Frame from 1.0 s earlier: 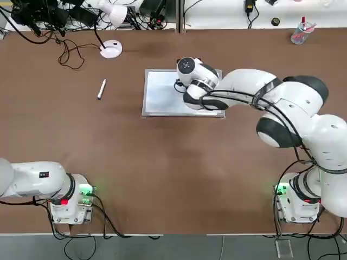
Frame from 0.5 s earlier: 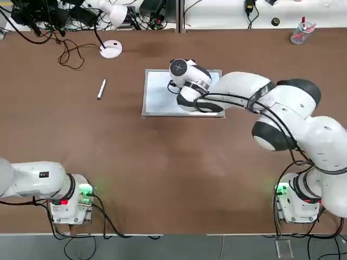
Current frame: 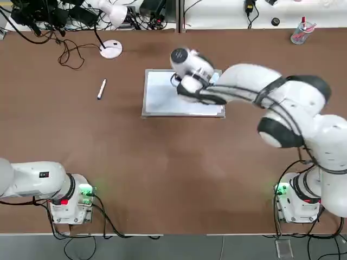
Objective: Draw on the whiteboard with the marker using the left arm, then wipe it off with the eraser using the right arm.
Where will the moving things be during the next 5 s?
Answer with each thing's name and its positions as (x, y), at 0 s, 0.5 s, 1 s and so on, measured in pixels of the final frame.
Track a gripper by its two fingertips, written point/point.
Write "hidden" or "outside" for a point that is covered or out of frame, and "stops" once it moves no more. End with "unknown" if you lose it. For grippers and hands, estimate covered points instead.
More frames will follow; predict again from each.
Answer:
right gripper: (181, 83)/(192, 83) (212, 58)/(224, 58) (247, 64)/(260, 64) (271, 69)/(283, 69) (278, 75)/(290, 75) (281, 79)/(293, 79) (279, 81)/(291, 81) stops

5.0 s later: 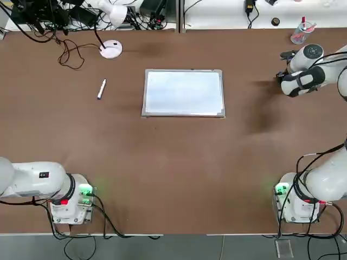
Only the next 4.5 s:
left gripper: (42, 34)/(67, 34) (42, 34)/(67, 34) (42, 34)/(67, 34) (42, 33)/(67, 34) (42, 32)/(66, 33) (40, 30)/(65, 31) (39, 28)/(64, 30) (38, 28)/(63, 30) (38, 29)/(63, 30) (36, 29)/(61, 30)
right gripper: (278, 83)/(290, 83) (277, 84)/(291, 84) (273, 82)/(295, 83) (270, 75)/(293, 76) (263, 59)/(286, 59) (274, 40)/(298, 38) (300, 26)/(326, 24) (313, 13)/(339, 13) (316, 12)/(343, 12) (312, 16)/(338, 16)

